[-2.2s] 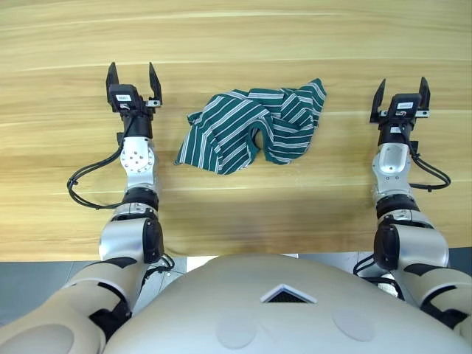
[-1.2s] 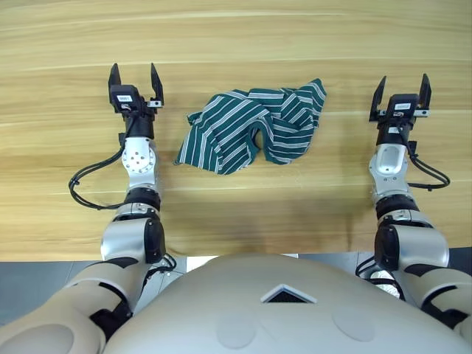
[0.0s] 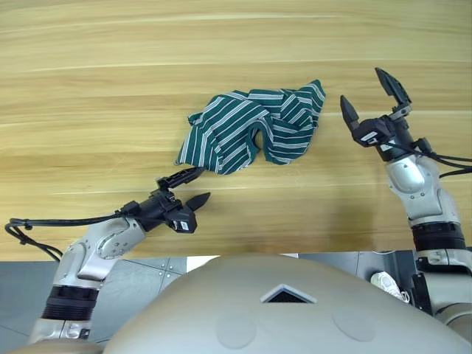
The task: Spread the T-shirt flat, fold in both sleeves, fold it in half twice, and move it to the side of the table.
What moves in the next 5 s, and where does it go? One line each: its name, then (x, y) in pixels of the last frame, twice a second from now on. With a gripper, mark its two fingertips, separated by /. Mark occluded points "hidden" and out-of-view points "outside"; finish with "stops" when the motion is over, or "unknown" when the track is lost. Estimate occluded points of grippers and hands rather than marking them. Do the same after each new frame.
green and white striped T-shirt: (252, 126) (252, 126) (252, 126) (253, 126) (251, 125) (249, 123) (234, 115) (228, 112) (231, 117) (246, 122) (268, 63)
left gripper: (204, 168)/(210, 192) (212, 151)/(221, 175) (212, 153)/(218, 170) (217, 150)/(219, 156) (201, 121)/(203, 125) (182, 91)/(185, 96) (157, 68)/(162, 72) (148, 61)/(153, 65) (149, 75)/(154, 78) (148, 81)/(154, 84) (140, 58)/(146, 61)
right gripper: (342, 95)/(375, 68) (342, 106)/(374, 82) (341, 119)/(371, 95) (314, 161)/(329, 136) (292, 170)/(302, 146) (275, 169)/(284, 147) (288, 157)/(297, 134) (288, 146)/(293, 132) (297, 139)/(299, 133) (342, 101)/(345, 97) (381, 46)/(386, 41)

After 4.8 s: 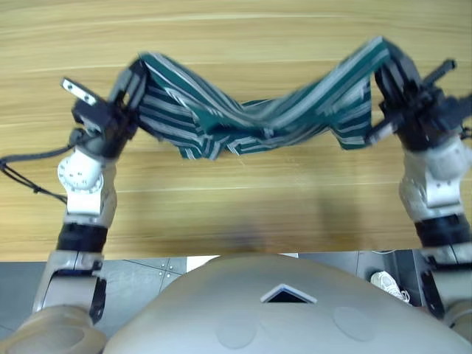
green and white striped T-shirt: (260, 118) (271, 19) (250, 67) (243, 105) (244, 108) (243, 113) (241, 122) (239, 128) (239, 130) stops
left gripper: (140, 58)/(146, 61) outside (183, 106)/(186, 110) (172, 163)/(176, 169) (172, 173)/(185, 189) (179, 137)/(196, 161) (206, 155)/(215, 176) (217, 164)/(223, 183) (217, 167)/(223, 187) (216, 170)/(223, 190) (156, 121)/(178, 140)
right gripper: (381, 46)/(386, 41) outside (325, 82)/(329, 77) (324, 159)/(327, 152) (326, 166)/(337, 148) (331, 143)/(349, 118) (322, 121)/(339, 96) (317, 115)/(335, 89) (315, 119)/(333, 92) (312, 123)/(332, 96) (316, 93)/(336, 66)

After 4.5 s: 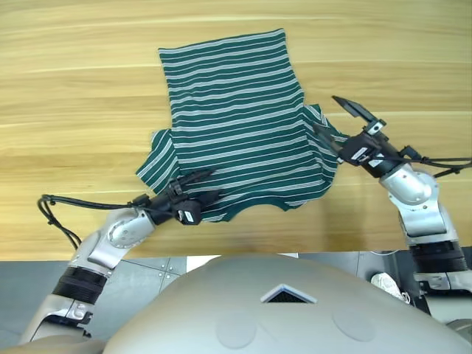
green and white striped T-shirt: (238, 133) (238, 132) (238, 132) (240, 130) (244, 127) (248, 124) (258, 121) (272, 117) (281, 114) stops
left gripper: (216, 170)/(223, 190) (156, 121)/(178, 140) (95, 73)/(133, 89) (82, 58)/(123, 74) (100, 66)/(138, 82) (118, 74)/(152, 91) (141, 88)/(165, 106) (166, 106)/(176, 126) (182, 116)/(184, 137) (184, 115)/(185, 135) (184, 121)/(185, 133)
right gripper: (312, 123)/(332, 96) (316, 93)/(336, 66) (320, 62)/(339, 37) (315, 55)/(333, 31) (305, 64)/(320, 42) (295, 73)/(307, 53) (312, 60)/(333, 41) (349, 32)/(386, 15) (371, 17)/(416, 0) (372, 22)/(413, 0) (370, 26)/(410, 1)

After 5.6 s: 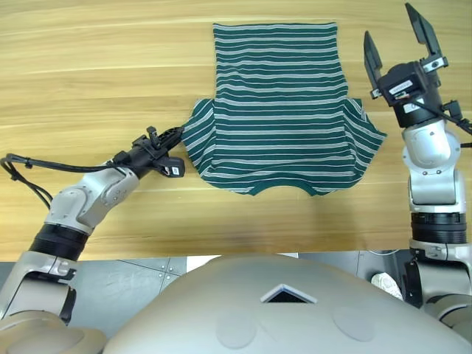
left gripper: (184, 128)/(185, 131) (205, 125)/(206, 129) (228, 117)/(229, 121) (244, 125)/(246, 136) (237, 136)/(243, 153) (240, 111)/(249, 132) (235, 117)/(246, 135) (235, 119)/(246, 136) (236, 120)/(246, 137) (235, 119)/(245, 136) (222, 115)/(233, 132)
right gripper: (367, 30)/(406, 3) (361, 37)/(399, 10) (352, 44)/(387, 18) (347, 47)/(381, 21) (398, 110)/(426, 86) (378, 150)/(391, 131) (379, 142)/(391, 125) (377, 129)/(385, 116) (373, 115)/(379, 106) (366, 105)/(370, 100) (344, 116)/(354, 104)

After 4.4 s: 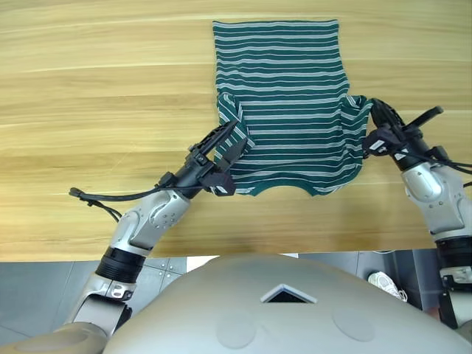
green and white striped T-shirt: (285, 111) (283, 111) (282, 110) (282, 110) (282, 110) (282, 110) (281, 110) (280, 112) (278, 123) (274, 109) (270, 90)
left gripper: (237, 120)/(247, 137) (225, 116)/(235, 133) (212, 111)/(223, 128) (215, 123)/(222, 142) (229, 146)/(227, 169) (231, 158)/(227, 182) (224, 154)/(222, 174) (227, 165)/(227, 170) (227, 186)/(227, 190) (217, 143)/(219, 147) (205, 84)/(208, 87)
right gripper: (370, 103)/(373, 99) (349, 114)/(357, 103) (327, 125)/(342, 108) (330, 142)/(345, 124) (350, 164)/(361, 148) (356, 177)/(363, 161) (340, 179)/(343, 162) (339, 178)/(340, 174) (337, 190)/(337, 185) (333, 137)/(335, 133) (329, 70)/(331, 65)

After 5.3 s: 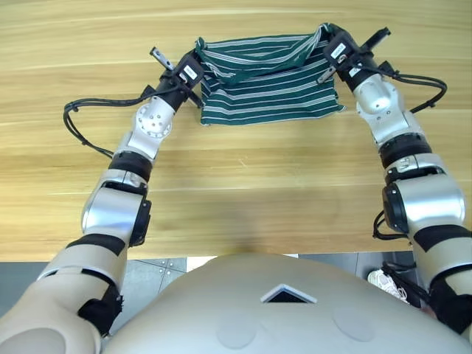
green and white striped T-shirt: (267, 78) (266, 78) (265, 80) (291, 111) (311, 132) (268, 138) (242, 142) stops
left gripper: (198, 49)/(201, 52) (173, 39)/(191, 52) (145, 38)/(171, 53) (170, 37)/(194, 59) (271, 91)/(279, 119) (256, 118)/(262, 142) (216, 126)/(227, 150) (181, 141)/(195, 166) (203, 185)/(205, 207) (216, 190)/(215, 212) (224, 194)/(221, 212)
right gripper: (326, 29)/(330, 24) (317, 39)/(332, 19) (259, 78)/(265, 52) (286, 139)/(287, 114) (332, 90)/(369, 39) (320, 97)/(350, 58) (321, 135)/(339, 107) (324, 190)/(328, 167) (310, 194)/(310, 171) (306, 194)/(305, 171) (302, 194)/(299, 175)

